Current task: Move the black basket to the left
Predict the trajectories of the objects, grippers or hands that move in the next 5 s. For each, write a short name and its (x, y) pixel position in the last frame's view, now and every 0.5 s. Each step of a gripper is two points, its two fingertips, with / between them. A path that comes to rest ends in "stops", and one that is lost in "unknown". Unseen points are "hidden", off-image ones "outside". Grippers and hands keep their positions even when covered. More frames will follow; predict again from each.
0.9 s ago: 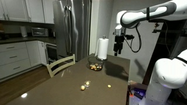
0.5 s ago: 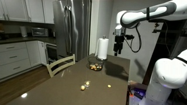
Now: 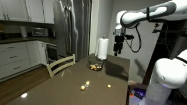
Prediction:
black wire basket: (96, 64) (96, 64) (96, 64) (96, 64) (96, 64) (95, 64) (94, 63) (93, 63) (91, 62) (87, 63) (84, 67)
gripper: (119, 54)/(116, 56) (113, 54)/(110, 56) (105, 56)/(102, 59) (99, 58)/(97, 61) (96, 62)/(95, 64) (94, 67)/(93, 70) (92, 67)/(91, 69) (92, 67)/(92, 67) (91, 65)/(91, 66) (88, 68)/(88, 68) (86, 73)/(86, 73)

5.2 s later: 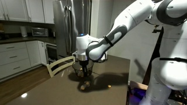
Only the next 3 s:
black wire basket: (83, 69) (80, 69) (77, 70) (75, 71) stops
gripper: (85, 74)/(85, 75) (85, 77)/(85, 77) (82, 76)/(82, 76) (79, 75)/(80, 76) (79, 75)/(80, 77) (77, 72)/(81, 77) (77, 68)/(81, 73)

